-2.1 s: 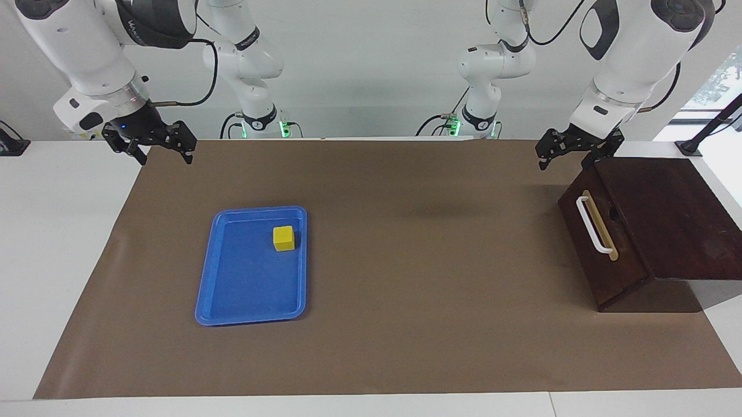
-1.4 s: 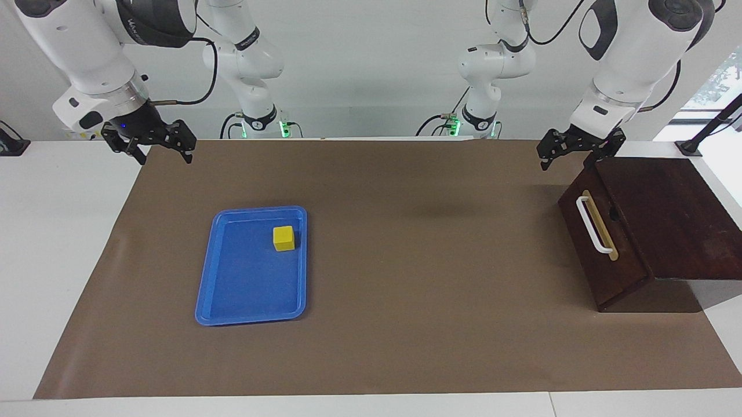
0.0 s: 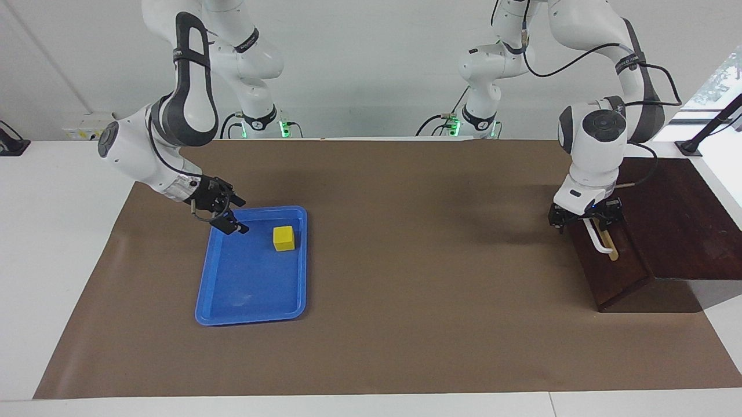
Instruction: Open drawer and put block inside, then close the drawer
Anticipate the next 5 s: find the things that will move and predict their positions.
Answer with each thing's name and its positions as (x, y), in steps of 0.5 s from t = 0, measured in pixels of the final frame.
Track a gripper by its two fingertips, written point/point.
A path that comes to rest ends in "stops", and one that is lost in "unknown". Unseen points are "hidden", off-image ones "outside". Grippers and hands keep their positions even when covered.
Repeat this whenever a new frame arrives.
yellow block: (284, 237) (284, 237) (284, 237) (285, 238) (288, 240) (288, 240) (288, 240) (288, 240) (296, 238) (330, 228) (377, 219)
wooden drawer with white handle: (640, 228) (629, 228) (606, 228) (592, 228) stops
robot's left gripper: (562, 231)/(600, 228) (545, 238)/(581, 232) (512, 238)/(547, 233) (500, 235)/(535, 230) (493, 215)/(529, 206) (450, 173)/(480, 158) (442, 173)/(451, 147) (452, 198)/(447, 169) (447, 206)/(437, 178) (446, 207)/(435, 179) (434, 213)/(423, 186)
robot's right gripper: (243, 206)/(246, 230) (256, 220)/(256, 247) (270, 227)/(270, 255) (280, 229)/(281, 257) (279, 228)/(279, 256) (280, 227)/(282, 255) (282, 226)/(283, 254) (285, 233)/(285, 251) (286, 234)/(286, 251) (327, 217)/(332, 233) (370, 213)/(375, 229)

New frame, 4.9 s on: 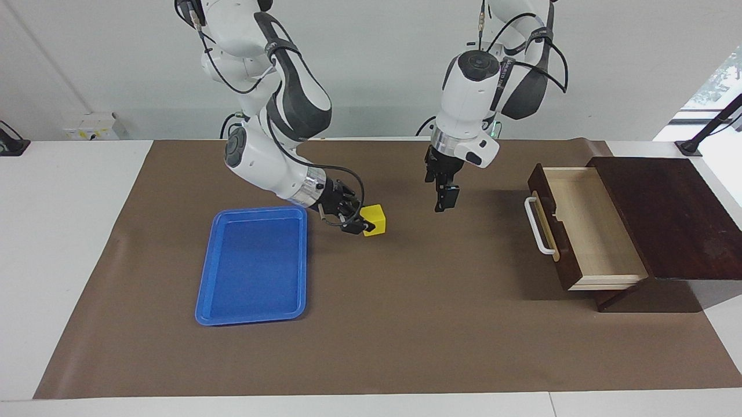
yellow block: (372, 220) (390, 218) (394, 218) (393, 218) (393, 218) (406, 213) (507, 181) (564, 187) (572, 201) (569, 207) (571, 207)
robot's left gripper: (440, 210)/(429, 183) (417, 222)/(404, 197) (412, 232)/(399, 206) (403, 228)/(393, 206) (403, 227)/(396, 212) (409, 224)/(402, 208) (523, 190)/(515, 172) (591, 201)/(580, 184) (586, 211)/(576, 195) (581, 215)/(567, 187) (540, 225)/(534, 196)
robot's right gripper: (365, 212)/(371, 228) (386, 209)/(389, 226) (389, 210)/(392, 226) (387, 210)/(390, 227) (387, 210)/(390, 226) (383, 205)/(386, 233) (382, 204)/(384, 234) (364, 207)/(364, 239) (290, 199)/(297, 229) (211, 182)/(238, 197) (151, 159)/(192, 160)

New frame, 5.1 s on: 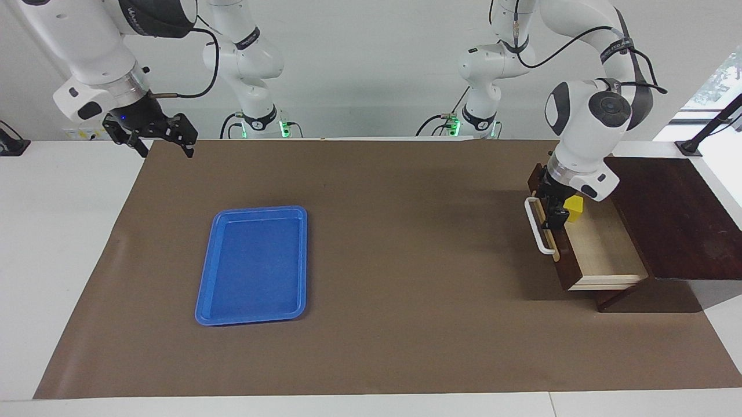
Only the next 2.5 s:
wooden drawer with white handle: (590, 228) (626, 228) (642, 228) stops
robot's left gripper: (545, 227)/(538, 198) (596, 225)/(586, 196) (601, 223)/(594, 195) (562, 185)/(572, 160) (545, 166)/(575, 153) (535, 163)/(571, 157)

